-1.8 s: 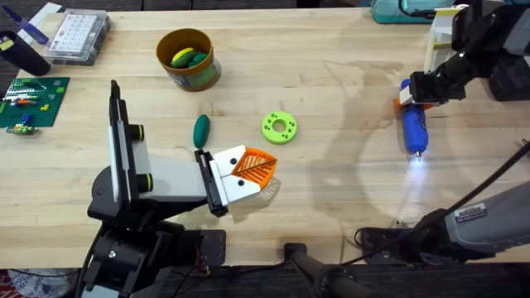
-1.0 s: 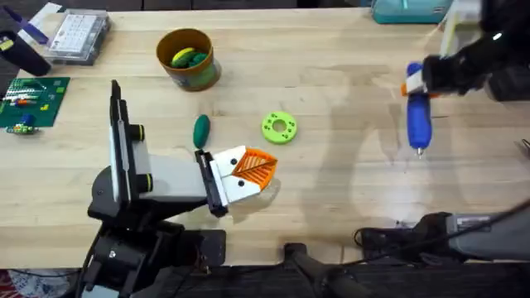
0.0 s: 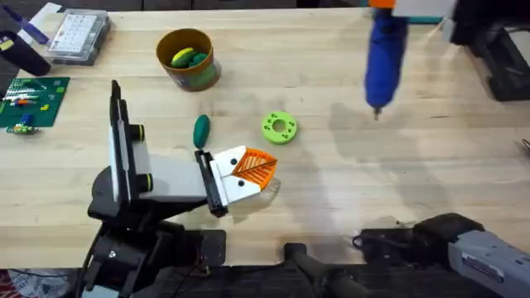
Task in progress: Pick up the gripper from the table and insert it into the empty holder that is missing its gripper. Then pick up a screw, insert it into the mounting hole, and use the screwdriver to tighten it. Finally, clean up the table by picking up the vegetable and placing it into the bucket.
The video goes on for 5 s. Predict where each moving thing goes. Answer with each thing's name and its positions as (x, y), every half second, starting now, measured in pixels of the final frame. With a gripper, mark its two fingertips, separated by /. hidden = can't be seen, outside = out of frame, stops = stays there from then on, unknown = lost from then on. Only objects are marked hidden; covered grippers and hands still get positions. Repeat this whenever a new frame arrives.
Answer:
blue electric screwdriver: (387, 40) (330, 44) (276, 54) (229, 61) (199, 57) (191, 56) (190, 65) (192, 78) (193, 91) stops
robot's right gripper: outside outside (252, 8)/(252, 7) (182, 56)/(183, 53) outside (141, 12)/(142, 9) (161, 55)/(161, 52) (163, 78)/(163, 76) (171, 93)/(172, 91) (173, 94)/(174, 92) (174, 87)/(174, 85)

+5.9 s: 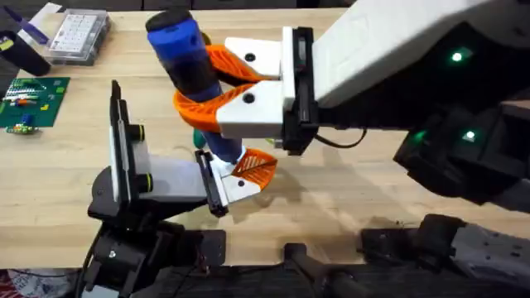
blue electric screwdriver: (196, 85) (200, 89) (201, 90) (198, 79) (219, 42) (271, 28) (309, 46) hidden hidden hidden hidden
robot's right gripper: (174, 86)/(175, 84) (179, 91)/(180, 89) (180, 92)/(180, 90) (178, 85)/(178, 83) outside (243, 6)/(244, 4) (285, 25)/(286, 24) (299, 56)/(299, 55) (301, 62)/(302, 55) (297, 69)/(304, 34) (295, 69)/(304, 35)

